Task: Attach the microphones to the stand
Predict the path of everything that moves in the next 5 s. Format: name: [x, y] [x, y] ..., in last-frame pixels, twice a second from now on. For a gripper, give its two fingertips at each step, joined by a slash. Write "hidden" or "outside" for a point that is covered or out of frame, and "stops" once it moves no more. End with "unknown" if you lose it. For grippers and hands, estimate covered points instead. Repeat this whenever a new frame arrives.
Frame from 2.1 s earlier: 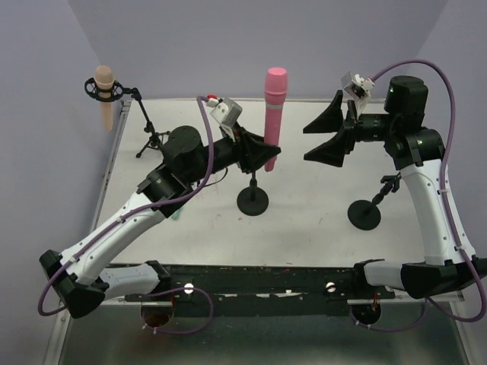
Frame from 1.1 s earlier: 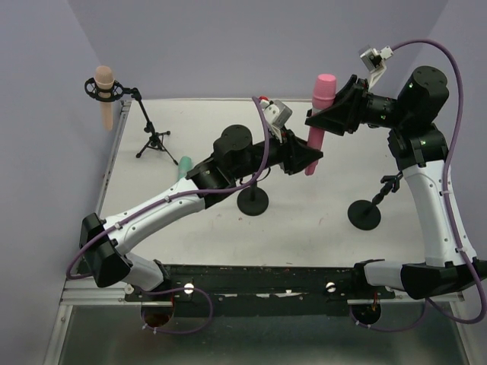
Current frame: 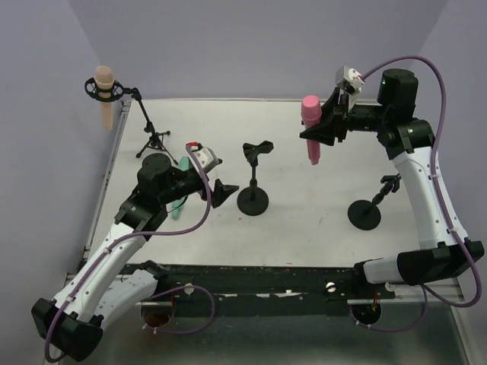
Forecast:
pink microphone: [312, 129] [293, 133] [285, 132] [281, 132] [279, 131] [269, 138] [269, 145] [270, 147] [273, 150] stops
black round-base microphone stand: [253, 181] [253, 181] [253, 181] [253, 181] [255, 181] [255, 181] [256, 183] [259, 188] [260, 191] stops
robot's left gripper: [224, 162]/[239, 187] [237, 146]/[250, 173] [244, 141]/[257, 167] [248, 140]/[259, 164] [254, 152]/[255, 155] [254, 152]/[256, 157] [253, 154]/[255, 159] [255, 157]/[258, 163] [252, 152]/[261, 168] [243, 153]/[256, 176] [234, 172]/[248, 193]
robot's right gripper: [299, 134]/[301, 122] [282, 139]/[282, 128] [274, 140]/[273, 128] [270, 138]/[269, 127] [269, 138]/[267, 126] [258, 148]/[256, 136] [258, 154]/[256, 143] [258, 155]/[256, 145] [262, 157]/[260, 146] [267, 162]/[263, 142] [284, 165]/[283, 140]

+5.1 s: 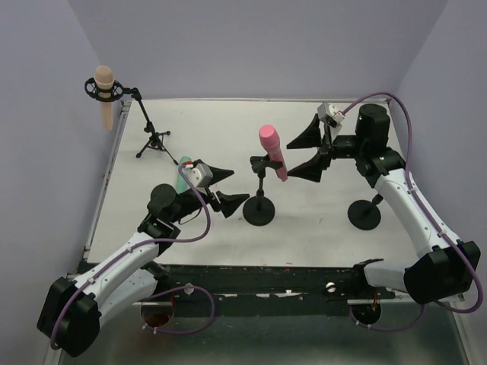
pink microphone: [274, 152] [274, 152] [274, 152] [273, 151] [245, 144] [164, 120] [114, 121] stops
black round-base microphone stand: [259, 192] [259, 192] [259, 192] [259, 192] [237, 185] [176, 166] [136, 167] stops
robot's left gripper: [235, 172]/[249, 194] [246, 167]/[259, 190] [260, 172]/[268, 189] [265, 174]/[267, 179] [251, 174]/[251, 174] [165, 147]/[165, 147] [125, 151]/[125, 151] [123, 151]/[126, 150] [111, 152]/[135, 145] [117, 169]/[143, 159] [178, 162]/[200, 167]
robot's right gripper: [287, 172]/[286, 147] [289, 185]/[288, 160] [289, 186]/[288, 161] [289, 187]/[288, 162] [290, 187]/[288, 162] [290, 188]/[288, 163] [290, 189]/[287, 164] [290, 190]/[287, 165] [290, 190]/[287, 165] [291, 192]/[288, 166] [303, 169]/[311, 140]

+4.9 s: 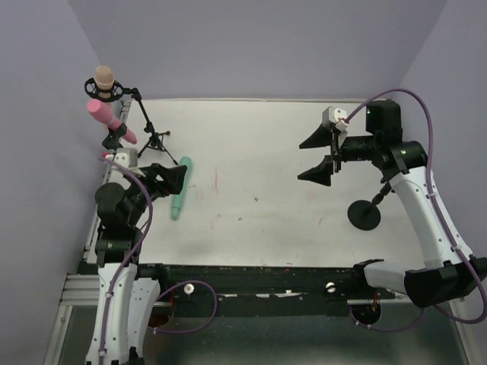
black round-base microphone stand: [374, 202] [374, 202] [374, 202] [374, 202] [362, 197] [329, 181] [295, 168] [259, 175] [262, 181] stops
robot's left gripper: [162, 165]/[186, 165] [193, 180]/[214, 190] [191, 183]/[212, 195] [190, 182]/[211, 195] [190, 182]/[211, 195] [190, 182]/[211, 195] [190, 182]/[211, 194] [189, 182]/[211, 194] [189, 181]/[211, 194] [195, 182]/[214, 195] [226, 181]/[240, 204]
robot's right gripper: [298, 175]/[300, 147] [363, 141]/[394, 136] [387, 151]/[414, 167] [387, 165]/[406, 178] [391, 168]/[402, 176] [372, 158]/[377, 160] [303, 142]/[306, 139] [258, 159]/[262, 150] [255, 162]/[264, 141] [291, 168]/[302, 152] [294, 208]/[297, 185]

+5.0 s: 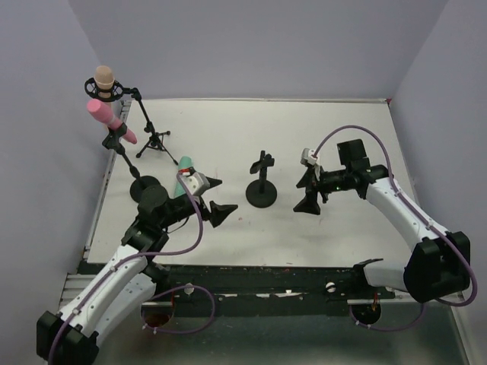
robot's left gripper: [223, 182]/[238, 205] [246, 159]/[261, 181] [263, 159]/[267, 168] [261, 155]/[269, 172] [258, 163]/[262, 169] [252, 154]/[259, 165] [235, 151]/[252, 171] [206, 166]/[229, 173] [189, 185]/[211, 186] [212, 178]/[231, 186] [200, 174]/[222, 188]
robot's right gripper: [294, 209]/[297, 187] [294, 204]/[296, 178] [294, 204]/[296, 178] [294, 204]/[296, 178] [294, 204]/[296, 178] [294, 204]/[296, 178] [294, 204]/[296, 178] [294, 204]/[296, 178] [293, 204]/[295, 179] [290, 208]/[292, 184] [283, 197]/[284, 175]

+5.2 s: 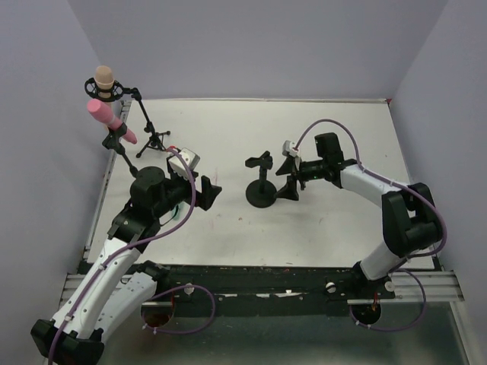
green microphone: [181, 187] [181, 187] [181, 187] [181, 187] [181, 187] [181, 187] [181, 187] [182, 187] [183, 187] [183, 187] [192, 180]
black round-base microphone stand: [262, 181] [262, 181] [266, 181] [279, 184] [286, 187] stops
robot's left gripper: [199, 174]/[221, 188] [198, 174]/[220, 188] [198, 174]/[220, 188] [198, 174]/[220, 188] [198, 175]/[220, 188] [183, 175]/[206, 176] [173, 196]/[191, 195] [175, 198]/[191, 197] [174, 201]/[188, 201] [174, 201]/[188, 201] [183, 193]/[191, 194]
robot's right gripper: [273, 195]/[275, 174] [260, 186]/[262, 169] [259, 179]/[260, 173] [277, 179]/[279, 173] [289, 192]/[296, 173] [310, 183]/[324, 162] [310, 188]/[324, 170] [311, 188]/[324, 170] [311, 187]/[325, 169] [312, 186]/[326, 168] [316, 184]/[330, 167]

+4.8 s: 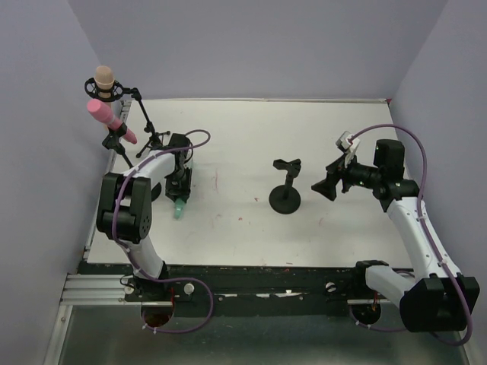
green microphone: [183, 186] [219, 166] [261, 146] [288, 142] [296, 143] [297, 148] [298, 155] [298, 157] [293, 158] [239, 182] [234, 198]
robot's left gripper: [178, 200]/[186, 201] [210, 180]/[217, 182] [265, 167]/[270, 171] [294, 166]/[299, 170] [298, 164]/[303, 168] [263, 156]/[275, 174] [293, 146]/[303, 161] [299, 144]/[306, 153] [298, 146]/[302, 151] [245, 176]/[249, 185] [240, 192]/[244, 201]
robot's right gripper: [313, 186]/[327, 168] [321, 174]/[335, 154] [299, 166]/[302, 146] [293, 155]/[292, 141] [291, 153]/[290, 148] [293, 164]/[292, 157] [294, 168]/[293, 161] [294, 170]/[293, 163] [296, 179]/[295, 157] [303, 189]/[304, 160] [296, 183]/[297, 157]

